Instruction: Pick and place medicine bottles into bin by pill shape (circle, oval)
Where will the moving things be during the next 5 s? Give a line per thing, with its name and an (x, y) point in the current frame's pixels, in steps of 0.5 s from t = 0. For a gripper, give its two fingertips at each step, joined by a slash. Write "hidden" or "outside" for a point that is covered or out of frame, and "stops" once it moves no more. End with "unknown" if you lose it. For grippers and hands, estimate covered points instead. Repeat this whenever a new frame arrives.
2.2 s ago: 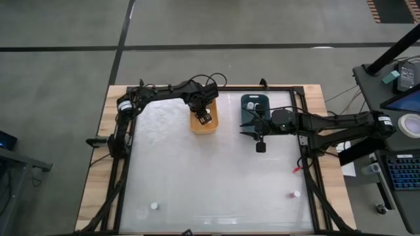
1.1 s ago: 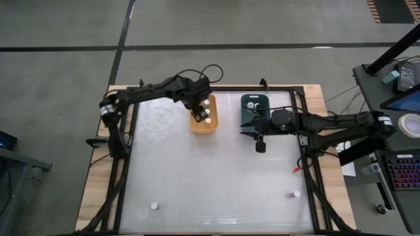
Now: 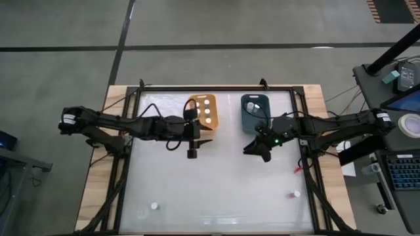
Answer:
robot's left gripper: (212, 130)/(212, 138) (210, 129)/(210, 138) (209, 129)/(209, 138) (208, 130)/(209, 139) (208, 130)/(209, 139) (208, 130)/(209, 139) (208, 130)/(209, 139) (208, 130)/(209, 139) (208, 130)/(208, 139) (206, 132)/(206, 140) (204, 133)/(203, 141)
robot's right gripper: (243, 152)/(244, 150) (251, 167)/(252, 165) (271, 187)/(274, 184) (292, 197)/(297, 194) (294, 196)/(302, 193) (294, 195)/(302, 191) (294, 197)/(301, 193) (295, 197)/(300, 194) (289, 193)/(294, 191) (271, 181)/(275, 179) (254, 162)/(257, 158)

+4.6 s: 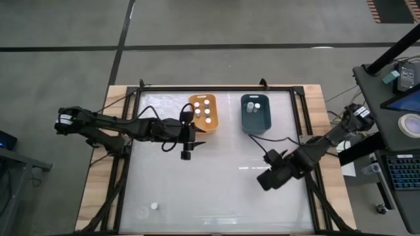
white-capped bottle of pink pills: hidden (243, 144) (235, 131) (224, 122) (213, 114) (206, 112) (201, 110) hidden hidden hidden hidden
robot's left gripper: (206, 132)/(205, 141) (203, 132)/(203, 141) (199, 131)/(199, 139) (192, 125)/(192, 134) (189, 125)/(190, 133) (187, 124)/(187, 133) (182, 120)/(184, 128) (178, 117)/(180, 125) stops
robot's right gripper: (267, 178)/(271, 175) (250, 154)/(253, 151) (237, 132)/(240, 128) (227, 123)/(229, 119) (215, 114)/(218, 109) (205, 110)/(207, 105) (204, 105)/(206, 101) (201, 109)/(203, 105) (200, 115)/(202, 111) (200, 118)/(202, 114) (200, 120)/(201, 116)

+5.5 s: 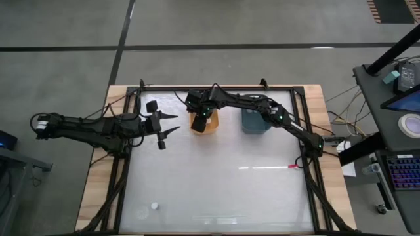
robot's left gripper: (178, 117)/(180, 125) (178, 117)/(180, 125) (178, 117)/(180, 125) (178, 117)/(180, 125) (179, 118)/(181, 126) (188, 122)/(189, 131) (197, 126)/(199, 134) (199, 146)/(201, 153) (197, 174)/(200, 177) (162, 224)/(167, 227) (149, 205)/(155, 210)
robot's right gripper: (199, 120)/(200, 117) (198, 122)/(200, 115) (197, 120)/(200, 114) (205, 130)/(207, 123) (213, 148)/(214, 140) (213, 152)/(213, 143) (222, 147)/(221, 139) (227, 145)/(227, 136) stops

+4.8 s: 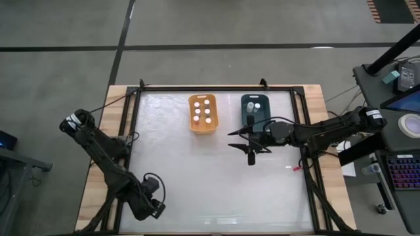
robot's left gripper: (149, 208)/(155, 212) (150, 204)/(156, 209) (148, 202)/(154, 207) (149, 203)/(155, 207) (150, 202)/(155, 206) (150, 204)/(153, 207) (162, 196)/(166, 199) (177, 171)/(180, 174) (190, 138)/(192, 142) (194, 115)/(196, 119) (203, 100)/(204, 105)
robot's right gripper: (228, 144)/(228, 135) (228, 144)/(228, 135) (228, 144)/(228, 135) (228, 144)/(228, 135) (228, 144)/(228, 135) (228, 144)/(228, 135) (234, 138)/(234, 129) (245, 135)/(246, 126) stops

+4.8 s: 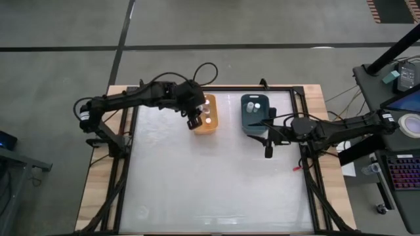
white-capped bottle of pale pills: (205, 108) (211, 100) (211, 98) hidden hidden hidden hidden hidden hidden hidden hidden
robot's left gripper: (199, 107)/(201, 111) (207, 95)/(208, 100) (206, 97)/(208, 101) (197, 102)/(199, 106) (198, 104)/(199, 108) stops

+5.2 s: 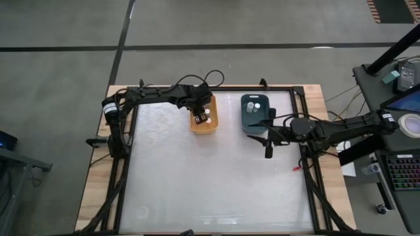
robot's left gripper: (200, 106)/(201, 109) (199, 107)/(201, 110) (199, 107)/(201, 110) (200, 107)/(201, 110) (200, 106)/(202, 111) (200, 105)/(202, 110) (202, 104)/(204, 109) (203, 115)/(204, 122) (181, 120)/(182, 126) (169, 124)/(169, 131) (162, 128)/(163, 131)
robot's right gripper: (247, 135)/(247, 126) (247, 135)/(247, 127) (247, 135)/(247, 127) (247, 135)/(247, 127) (247, 135)/(247, 127) (247, 135)/(247, 127) (247, 136)/(247, 127) (252, 136)/(252, 127) (256, 136)/(257, 127) (263, 134)/(264, 126) (270, 126)/(272, 120)

